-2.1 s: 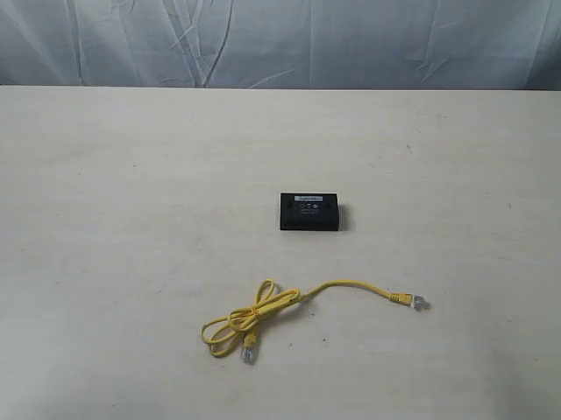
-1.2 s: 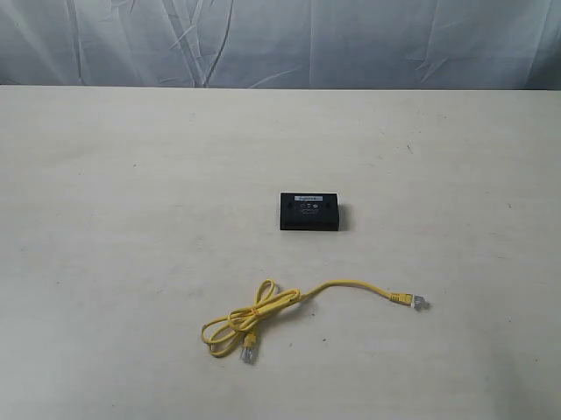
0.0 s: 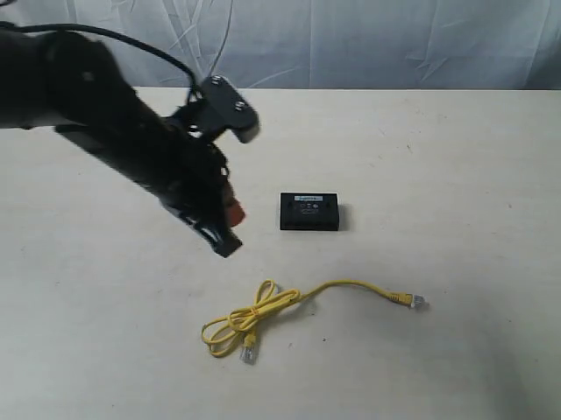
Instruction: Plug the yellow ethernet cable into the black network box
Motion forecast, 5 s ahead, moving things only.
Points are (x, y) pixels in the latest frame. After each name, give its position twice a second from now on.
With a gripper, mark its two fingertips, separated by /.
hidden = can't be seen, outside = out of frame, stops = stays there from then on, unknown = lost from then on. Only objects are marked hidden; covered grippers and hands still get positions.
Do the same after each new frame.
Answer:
yellow ethernet cable: (282, 309) (282, 309) (282, 309) (281, 308) (279, 304) (248, 295) (155, 295) (139, 288) (123, 281) (119, 273) (120, 268)
robot's left gripper: (241, 222)/(241, 223) (355, 258)/(355, 258) (373, 291)/(372, 297) (370, 273)/(364, 297) (359, 291)/(358, 294) (342, 241)/(342, 244) (201, 222)/(202, 225) (179, 213)/(179, 215) (170, 200)/(171, 202) (160, 189)/(161, 191) (164, 185)/(165, 187)
robot's right gripper: outside outside outside outside outside outside outside outside (511, 121)/(511, 121) (318, 155)/(318, 155) (304, 188)/(304, 188)

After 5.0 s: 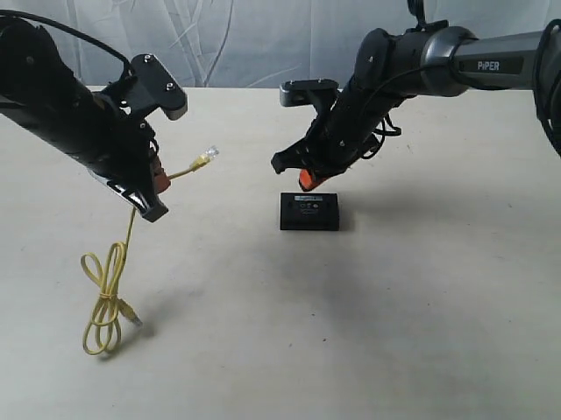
yellow ethernet cable: (120, 269) (123, 267) (124, 266) (124, 270) (124, 276) (123, 282) (119, 285) (113, 288) (112, 288) (111, 302) (111, 317)
black network box: (309, 212) (312, 208) (311, 207) (312, 218) (314, 233) (315, 247) (316, 255) (316, 256) (319, 255) stops
robot's left gripper: (164, 185)/(165, 187) (166, 182)/(167, 184) (166, 181)/(167, 184) (167, 180)/(169, 182) (170, 196)/(171, 198) (170, 199)/(172, 201) (168, 200)/(169, 203) (157, 205)/(158, 208) (157, 206)/(158, 208) (158, 208)/(159, 210) (188, 244)/(189, 246)
robot's right gripper: (301, 185)/(301, 185) (334, 211)/(334, 211) (327, 174)/(327, 174) (308, 189)/(308, 189) (312, 205)/(312, 205) (318, 233)/(318, 233) (281, 225)/(281, 225) (270, 259)/(270, 259) (288, 280)/(288, 280) (287, 238)/(287, 238) (348, 206)/(348, 206)

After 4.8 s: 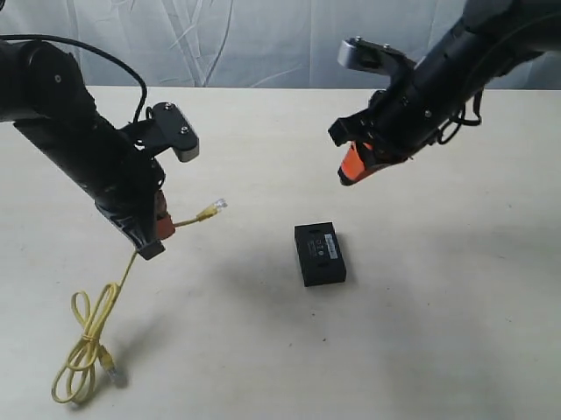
yellow ethernet cable: (110, 314) (115, 323) (120, 331) (124, 336) (124, 335) (125, 334) (132, 337) (149, 346) (172, 343) (177, 336) (173, 338)
robot's left gripper: (169, 232)/(170, 234) (199, 265)/(199, 268) (199, 264)/(199, 267) (199, 264)/(199, 266) (199, 263)/(200, 265) (200, 261)/(201, 263) (202, 261)/(203, 263) (214, 268)/(215, 271) (247, 287)/(248, 290) (237, 285)/(237, 287) (236, 271)/(237, 273)
robot's right gripper: (339, 184)/(339, 184) (329, 225)/(329, 225) (340, 222)/(340, 222) (332, 222)/(332, 222) (333, 231)/(333, 231) (330, 234)/(330, 234) (341, 210)/(341, 210) (348, 227)/(348, 227) (337, 230)/(337, 230) stops

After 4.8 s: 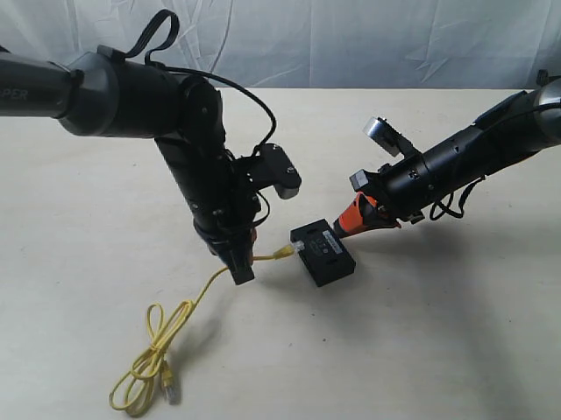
yellow ethernet cable: (176, 333) (169, 344) (172, 343) (178, 337) (179, 335) (179, 335) (179, 335) (180, 335) (182, 332) (184, 330) (180, 333)
robot's left gripper: (245, 269)/(246, 271) (231, 281)/(232, 284) (244, 274)/(245, 277) (248, 278)/(248, 280) (251, 274)/(251, 276) (251, 276)/(251, 278) (251, 272)/(252, 274) (251, 272)/(252, 274) (254, 270)/(255, 273) (252, 267)/(253, 270) (249, 270)/(250, 273)
robot's right gripper: (334, 231)/(334, 231) (334, 231)/(334, 231) (334, 231)/(334, 231) (335, 230)/(335, 230) (335, 230)/(335, 230) (335, 230)/(335, 230) (335, 230)/(335, 230) (335, 230)/(335, 230) (335, 230)/(335, 230) (335, 230)/(335, 230) (347, 222)/(347, 222)

